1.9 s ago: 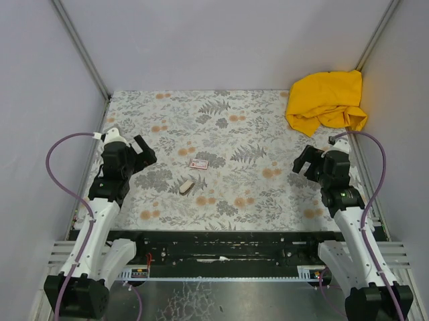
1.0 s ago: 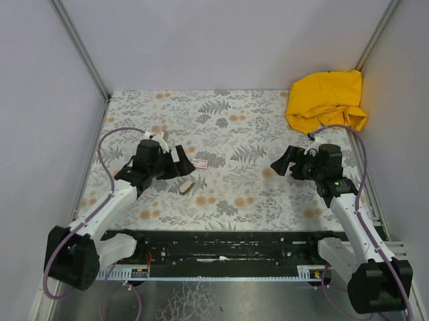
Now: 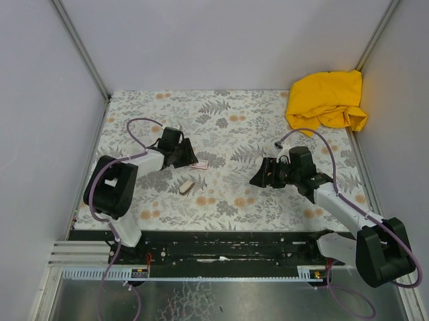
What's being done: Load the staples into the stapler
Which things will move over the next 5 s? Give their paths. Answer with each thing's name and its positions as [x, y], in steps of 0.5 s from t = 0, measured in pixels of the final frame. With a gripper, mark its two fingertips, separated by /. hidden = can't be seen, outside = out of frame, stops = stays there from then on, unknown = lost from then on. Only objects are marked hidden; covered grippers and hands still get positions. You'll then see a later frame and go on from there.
red and white staple box: [198, 164] [204, 166] [222, 178] [230, 183] [230, 183] hidden hidden hidden [243, 193] [246, 195] [246, 195]
robot's left gripper: [188, 162]/[196, 159] [192, 160]/[196, 159] [220, 188]/[227, 187] [216, 179]/[234, 182] [221, 167]/[238, 172] [226, 174]/[239, 181] [226, 185]/[236, 193] [228, 184]/[235, 191] [238, 190]/[243, 197] [241, 191]/[246, 198] [242, 192]/[246, 198]
robot's right gripper: [250, 182]/[262, 182] [250, 182]/[261, 182] [252, 185]/[264, 185] [252, 188]/[265, 188] [253, 187]/[266, 188] [253, 190]/[267, 191] [254, 193]/[269, 194] [254, 193]/[264, 194] [253, 184]/[258, 185] [254, 188]/[257, 189] [254, 189]/[257, 190]

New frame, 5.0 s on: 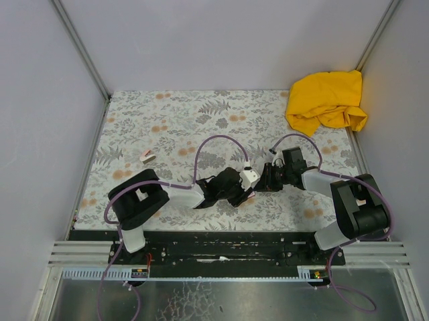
robot's left gripper: [242, 192]/[246, 198] [242, 192]/[247, 199] [243, 192]/[247, 199] [243, 192]/[247, 198] [241, 189]/[249, 201] [231, 187]/[244, 192] [228, 203]/[235, 201] [233, 199]/[237, 198] [237, 197]/[238, 196] stops

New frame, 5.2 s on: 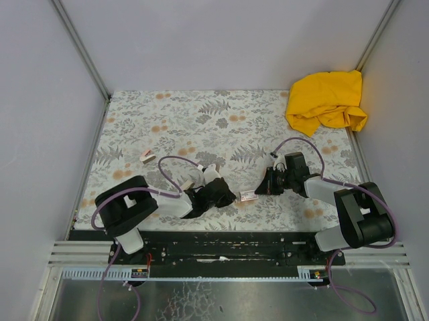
cardboard staple tray: [244, 196] [236, 195] [232, 194] stops
beige mini stapler: [187, 187] [187, 187] [187, 187] hidden hidden [187, 187] [187, 187] [187, 187] [188, 187] [191, 186] [197, 191]
robot's left gripper: [234, 195]/[234, 195] [227, 194]/[227, 194] [220, 195]/[221, 195] [202, 185]/[222, 180] [180, 196]/[196, 185] [180, 196]/[194, 186] [180, 188]/[187, 183] [180, 186]/[185, 182] [185, 183]/[189, 181] [194, 178]/[198, 177] [208, 185]/[212, 186]
robot's right gripper: [255, 192]/[255, 192] [258, 192]/[258, 192] [261, 191]/[261, 191] [261, 185]/[272, 185] [259, 185]/[272, 186] [260, 186]/[273, 187] [261, 186]/[274, 187] [261, 187]/[274, 188] [259, 188]/[272, 188] [257, 188]/[269, 188] [252, 190]/[264, 188]

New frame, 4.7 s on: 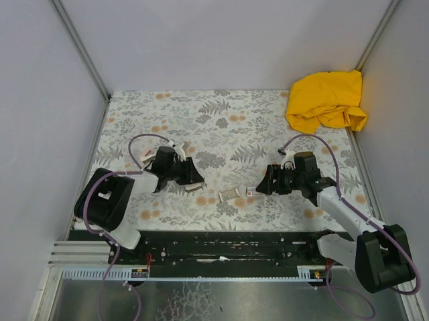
beige mini stapler: [194, 187] [199, 193] [199, 193] hidden hidden hidden [200, 187] stops
robot's left gripper: [199, 179]/[203, 178] [205, 180]/[213, 181] [170, 165]/[185, 156] [163, 180]/[179, 168] [162, 185]/[177, 173] [165, 187]/[179, 176] [180, 186]/[187, 179] [187, 190]/[192, 185] [190, 190]/[193, 187] [194, 191]/[196, 188] [198, 191]/[198, 191]
robot's right gripper: [256, 189]/[268, 189] [244, 191]/[255, 186] [206, 189]/[214, 175] [193, 199]/[197, 185] [195, 195]/[197, 188] [198, 195]/[199, 190] [198, 187]/[200, 181] [198, 189]/[199, 183] [197, 190]/[199, 185] [198, 191]/[199, 185] [201, 192]/[202, 187]

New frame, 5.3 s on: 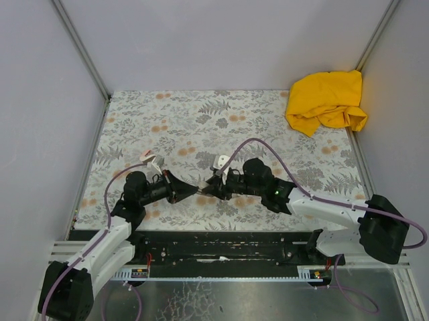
beige mini stapler: [204, 189] [205, 184] [203, 182] [201, 181] [200, 180] [199, 180] [203, 179] [220, 173] [229, 172] stops
robot's left gripper: [198, 188]/[198, 188] [194, 184]/[194, 184] [191, 180]/[191, 180] [190, 179]/[190, 179] [190, 180]/[190, 180] [190, 182]/[190, 181] [189, 185]/[191, 180] [169, 174]/[182, 164] [141, 153]/[164, 149] [135, 160]/[159, 155] [134, 160]/[159, 155]
robot's right gripper: [203, 188]/[205, 183] [223, 187]/[229, 179] [227, 180]/[244, 170] [214, 171]/[230, 168] [211, 176]/[221, 176] [208, 174]/[214, 174] [212, 171]/[214, 171] [235, 158]/[238, 158] [235, 162]/[238, 162] [236, 162]/[238, 162] [235, 163]/[244, 162]

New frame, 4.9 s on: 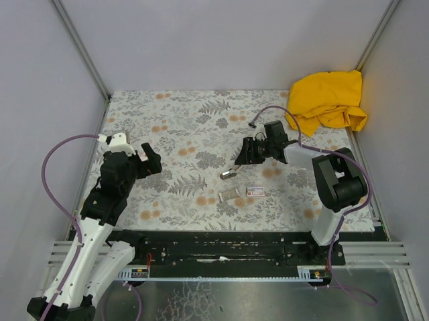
pink and white mini stapler: [147, 156] [147, 156] [147, 156] [147, 156] [147, 156] [148, 159] [161, 161] [187, 163] [200, 170] [212, 176] [216, 179]
robot's left gripper: [134, 160]/[159, 155] [142, 156]/[166, 152] [139, 141]/[153, 139] [138, 146]/[149, 145] [140, 150]/[149, 149] [143, 151]/[146, 151] [151, 152]/[154, 152] [199, 160]/[202, 161] [216, 166]/[219, 167] [218, 166]/[221, 167] [214, 164]/[217, 164]
robot's right gripper: [235, 163]/[242, 163] [245, 152]/[258, 150] [253, 157]/[267, 154] [254, 158]/[269, 155] [255, 159]/[269, 156] [255, 159]/[270, 156] [254, 160]/[269, 158] [239, 166]/[249, 168] [224, 181]/[232, 177] [221, 183]/[225, 179] [221, 181]/[224, 178]

